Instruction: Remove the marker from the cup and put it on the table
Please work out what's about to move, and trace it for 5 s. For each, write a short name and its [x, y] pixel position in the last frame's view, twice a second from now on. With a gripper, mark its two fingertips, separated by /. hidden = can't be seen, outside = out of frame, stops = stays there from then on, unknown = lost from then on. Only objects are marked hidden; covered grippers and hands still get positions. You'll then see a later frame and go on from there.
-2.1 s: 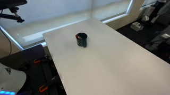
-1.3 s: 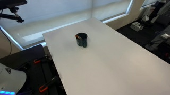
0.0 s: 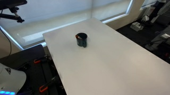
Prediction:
gripper: outside outside outside outside [75, 3]/outside [74, 5]/[62, 1] [74, 10]/[62, 6] [72, 18]/[61, 13] [72, 19]/[62, 14] [72, 24]/[61, 19] [72, 25]/[62, 19]

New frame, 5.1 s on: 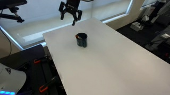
gripper: [73, 25]/[62, 20] [76, 28]/[65, 24] [78, 29]/[67, 25] [82, 30]/[70, 27] [82, 30]/[71, 27] [87, 27]/[76, 26] [86, 25]/[76, 24] [85, 26]/[75, 25] [82, 29]/[71, 27] [81, 29]/[71, 27] [79, 31]/[69, 29]

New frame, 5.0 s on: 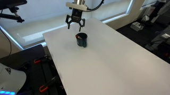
gripper: [79, 31]/[69, 29] [79, 32]/[69, 30] [79, 34]/[69, 32] [79, 35]/[69, 33] [80, 36]/[70, 33] [80, 36]/[70, 34] [80, 37]/[71, 34] [80, 37]/[71, 35] [83, 38]/[73, 36] [84, 39]/[74, 37] [82, 39]/[76, 38]

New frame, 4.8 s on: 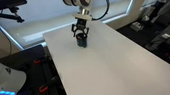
red-capped marker: [80, 38] [81, 39] [81, 39] [81, 39] [83, 38] [83, 35] [82, 34] [81, 39] [78, 45] [76, 48] [75, 50]
gripper: [83, 39]/[75, 37] [80, 39]/[77, 39] [80, 39]/[78, 38] [80, 39]/[78, 39] [82, 38]/[80, 38] [82, 36]/[80, 36] [81, 33]/[79, 33] [79, 38]/[76, 38] [74, 49]/[72, 48] [72, 51]/[70, 50] [71, 53]/[69, 51]

